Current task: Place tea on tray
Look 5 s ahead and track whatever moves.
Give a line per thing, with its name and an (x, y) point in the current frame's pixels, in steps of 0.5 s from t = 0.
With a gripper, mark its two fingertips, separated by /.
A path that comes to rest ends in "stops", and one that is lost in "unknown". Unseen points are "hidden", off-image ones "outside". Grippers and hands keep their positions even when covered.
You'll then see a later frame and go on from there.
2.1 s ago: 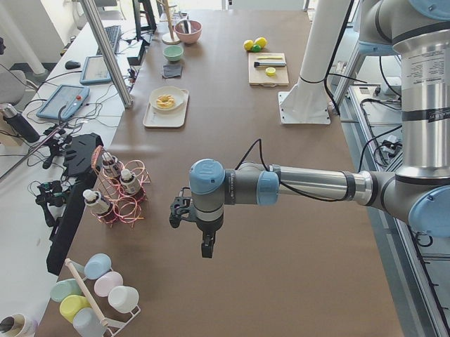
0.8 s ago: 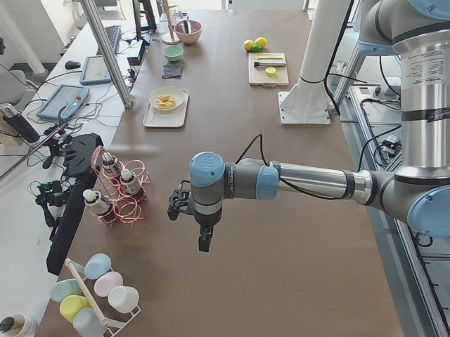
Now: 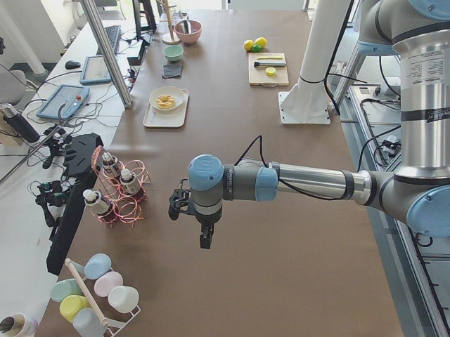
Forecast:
left gripper: (205, 248)/(207, 236) (203, 249)/(205, 237) (200, 249)/(203, 237) (194, 247)/(197, 235) (180, 230)/(184, 219) (165, 210)/(169, 200) (150, 193)/(154, 183) (138, 190)/(143, 180) (127, 187)/(132, 178) (121, 184)/(125, 175) (119, 179)/(122, 172)

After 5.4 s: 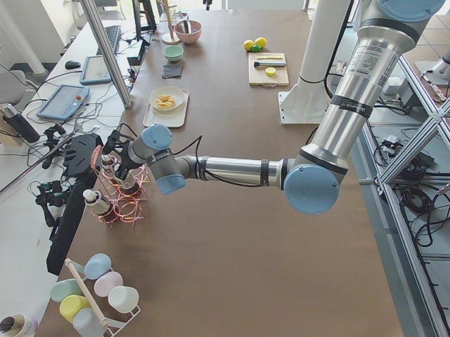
tea bottle with white cap: (127, 181) (131, 157) (136, 132) (167, 110) (201, 90) (215, 92) (226, 94) stops
left gripper: (118, 175)/(120, 169) (122, 148)/(124, 143) (125, 121)/(128, 116) (159, 97)/(162, 93) (195, 73)/(198, 72) (211, 76)/(214, 74) (223, 79)/(226, 76) (222, 78)/(226, 75) (218, 93)/(222, 89) (209, 138)/(212, 132) (199, 184)/(202, 176)
right gripper: (207, 8)/(208, 10) (207, 8)/(208, 10) (207, 8)/(208, 10) (207, 7)/(208, 10) (207, 7)/(207, 9) (207, 7)/(207, 9) (207, 7)/(207, 9) (207, 7)/(207, 9) (206, 10)/(207, 13) (203, 21)/(208, 23) (199, 31)/(208, 34)

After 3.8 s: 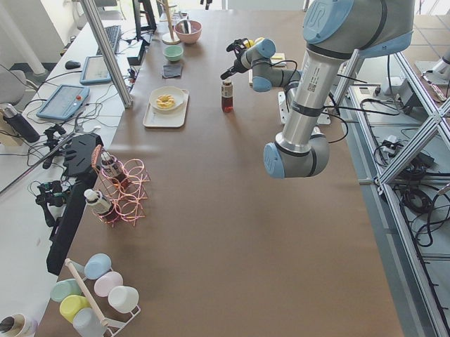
tea bottle with white cap: (227, 95) (227, 95) (227, 95) (227, 95) (227, 95) (227, 95) (227, 95) (227, 95) (216, 94) (203, 92) (191, 91)
left gripper: (221, 78)/(225, 74) (212, 124)/(215, 118) (202, 169)/(206, 162) (194, 213)/(197, 204) (198, 240)/(201, 229) (200, 253)/(203, 242) (200, 253)/(203, 241) (200, 252)/(203, 241) (202, 251)/(205, 239) (204, 249)/(207, 238) (207, 248)/(209, 237)
right gripper: (207, 7)/(207, 9) (204, 17)/(208, 20) (200, 28)/(208, 30) (199, 39)/(210, 42) (214, 58)/(226, 62) (221, 69)/(234, 75) (223, 73)/(234, 79) (223, 75)/(232, 82) (213, 74)/(220, 79) (201, 72)/(206, 76) (188, 72)/(193, 75)

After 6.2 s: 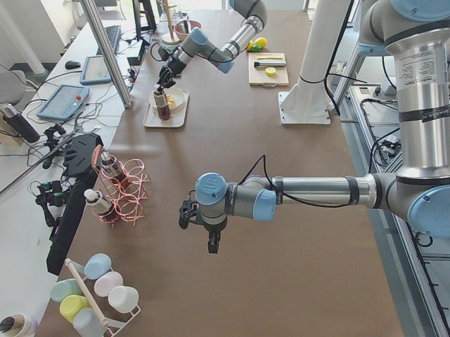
left gripper: (213, 253)/(214, 241) (213, 253)/(214, 241) (214, 253)/(214, 241) (213, 251)/(214, 239) (213, 248)/(214, 237) (214, 247)/(215, 236) (218, 249)/(219, 237) (222, 251)/(222, 239) stops
right gripper: (157, 87)/(160, 91) (156, 86)/(161, 92) (158, 82)/(163, 91) (171, 60)/(174, 67) (184, 38)/(185, 43) (198, 19)/(198, 23) (216, 11)/(216, 14) (232, 4)/(232, 7) (233, 4)/(234, 7) stops

